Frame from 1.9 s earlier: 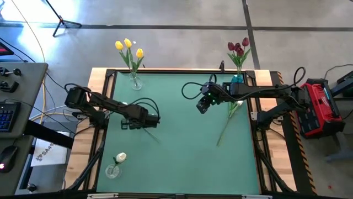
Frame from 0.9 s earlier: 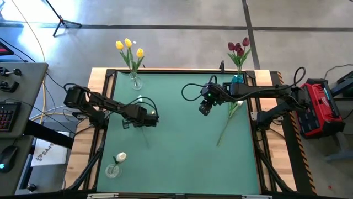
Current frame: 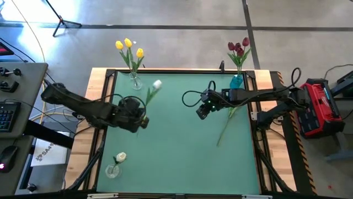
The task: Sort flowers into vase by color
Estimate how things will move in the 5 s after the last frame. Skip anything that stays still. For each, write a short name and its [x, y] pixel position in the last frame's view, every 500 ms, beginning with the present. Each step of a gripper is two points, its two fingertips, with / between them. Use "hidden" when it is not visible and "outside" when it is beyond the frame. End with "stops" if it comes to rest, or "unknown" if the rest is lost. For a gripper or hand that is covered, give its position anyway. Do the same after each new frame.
white tulip: [148, 105] [142, 112] [127, 124] [112, 142] [103, 159] [105, 167] [109, 166] [117, 165] [117, 166] stops
white tulip: [118, 162] [118, 162] [118, 162] [118, 162] [118, 162] [118, 162] [119, 164] [121, 170] [121, 172] stops
robot's left gripper: [144, 109]/[144, 109] [139, 115]/[139, 115] [126, 128]/[126, 128] [114, 143]/[114, 143] [107, 160]/[107, 160] [108, 165]/[108, 165] [110, 164]/[110, 164] [112, 163]/[111, 166] [109, 153]/[108, 155] [109, 128]/[109, 128] [109, 122]/[109, 122]
robot's right gripper: [199, 109]/[203, 106] [194, 114]/[198, 111] [195, 120]/[199, 117] [195, 121]/[200, 119] [196, 125]/[200, 123] [195, 126]/[200, 125] [194, 128]/[199, 127] [194, 127]/[199, 125] [212, 124]/[218, 124] [221, 125]/[227, 126] [224, 122]/[230, 123]

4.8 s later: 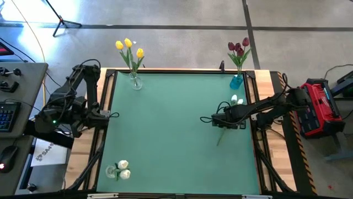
white tulip: [228, 119] [221, 117] [203, 113] [182, 106] [170, 104] [165, 107] [160, 109] [158, 109] [157, 109] [146, 111] [125, 124]
white tulip: [229, 121] [222, 119] [205, 120] [196, 121] stops
robot's left gripper: [108, 121]/[108, 121] [111, 127]/[111, 127] [124, 127]/[124, 127] [131, 121]/[131, 124] [146, 116]/[146, 122] [154, 116]/[155, 122] [157, 115]/[158, 122] [163, 117]/[163, 124] [162, 116]/[162, 117] [155, 117]/[155, 117] [128, 135]/[128, 135]
robot's right gripper: [222, 125]/[227, 126] [222, 119]/[225, 120] [204, 120]/[204, 120] [182, 113]/[182, 113] [176, 112]/[176, 112] [169, 116]/[169, 116] [161, 120]/[161, 120] [161, 120]/[161, 120] [161, 122]/[161, 122] [161, 121]/[161, 118] [169, 121]/[171, 118]

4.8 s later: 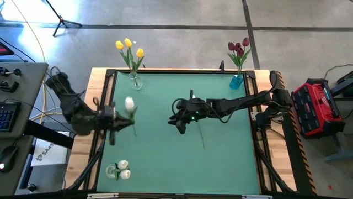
white tulip: [131, 114] [116, 138] [107, 145] [106, 155] [107, 156] [109, 154] [107, 155] [104, 155] stops
robot's left gripper: [135, 121]/[135, 121] [119, 144]/[119, 144] [107, 153]/[107, 153] [107, 162]/[107, 162] [110, 162]/[110, 163] [112, 155]/[111, 157] [104, 161]/[103, 163] [99, 163]/[98, 166] [98, 158]/[98, 163] [98, 153]/[99, 156] [99, 153]/[100, 156]
robot's right gripper: [168, 122]/[169, 118] [171, 121]/[173, 117] [173, 120]/[175, 117] [173, 116]/[175, 114] [172, 115]/[175, 113] [172, 115]/[175, 113] [182, 117]/[185, 115] [181, 117]/[185, 115] [180, 117]/[184, 115] [192, 114]/[196, 112] [200, 119]/[204, 118]

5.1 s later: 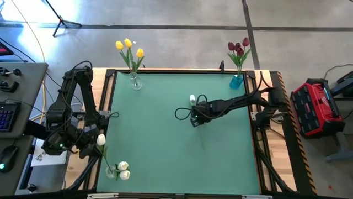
white tulip: [197, 121] [194, 122] [195, 122] [196, 122] [193, 121] [178, 118] [162, 113] [141, 108] [126, 106] [124, 107] [125, 109]
robot's left gripper: [99, 153]/[100, 156] [105, 148]/[106, 151] [111, 141]/[111, 144] [118, 129]/[117, 132] [122, 116]/[122, 120] [123, 113]/[124, 116] [124, 111]/[125, 115] [127, 109]/[129, 116] [129, 104]/[131, 111] [129, 105]/[131, 110] [130, 107]/[130, 108]
robot's right gripper: [199, 121]/[203, 119] [194, 122]/[194, 122] [173, 125]/[173, 125] [192, 120]/[193, 119] [195, 120]/[200, 118] [190, 120]/[190, 120] [165, 116]/[165, 116] [145, 112]/[145, 112] [131, 110]/[131, 110] [132, 112]/[132, 112] [133, 115]/[133, 114]

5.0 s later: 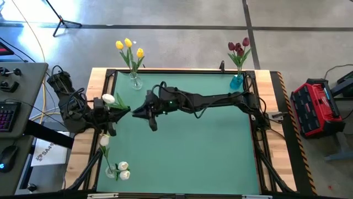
white tulip: [125, 109] [124, 110] [115, 116] [98, 119] [91, 127] [98, 152] [97, 164] [101, 167] [105, 167] [109, 168] [110, 169]
robot's left gripper: [130, 107]/[130, 108] [130, 108]/[130, 108] [122, 117]/[122, 117] [104, 124]/[104, 124] [93, 135]/[93, 135] [102, 156]/[102, 156] [101, 167]/[101, 167] [104, 169]/[104, 169] [105, 164]/[104, 166] [104, 158]/[103, 164] [106, 136]/[104, 142]
robot's right gripper: [133, 115]/[133, 114] [136, 117]/[137, 112] [153, 119]/[155, 115] [160, 117]/[163, 112] [162, 114]/[165, 110] [163, 114]/[166, 110] [163, 114]/[166, 110] [163, 114]/[166, 110] [163, 115]/[166, 111] [164, 115]/[166, 111] [158, 109]/[161, 105]

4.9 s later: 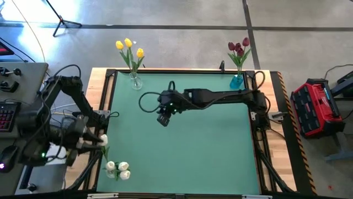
robot's left gripper: [103, 142]/[102, 148] [112, 109]/[112, 115] [120, 106]/[121, 109] [118, 98]/[118, 99] [117, 94]/[118, 95] [117, 92]/[117, 93] [118, 96]/[118, 97] [119, 102]/[119, 103] [122, 109]/[122, 109] [133, 115]/[133, 116] [147, 118]/[147, 119]
robot's right gripper: [158, 112]/[160, 107] [165, 98]/[165, 97] [159, 110]/[159, 110] [166, 102]/[166, 102] [173, 67]/[173, 67] [192, 57]/[192, 57] [196, 71]/[196, 71] [178, 90]/[178, 90] [182, 101]/[182, 101] [199, 101]/[199, 101] [200, 110]/[200, 110]

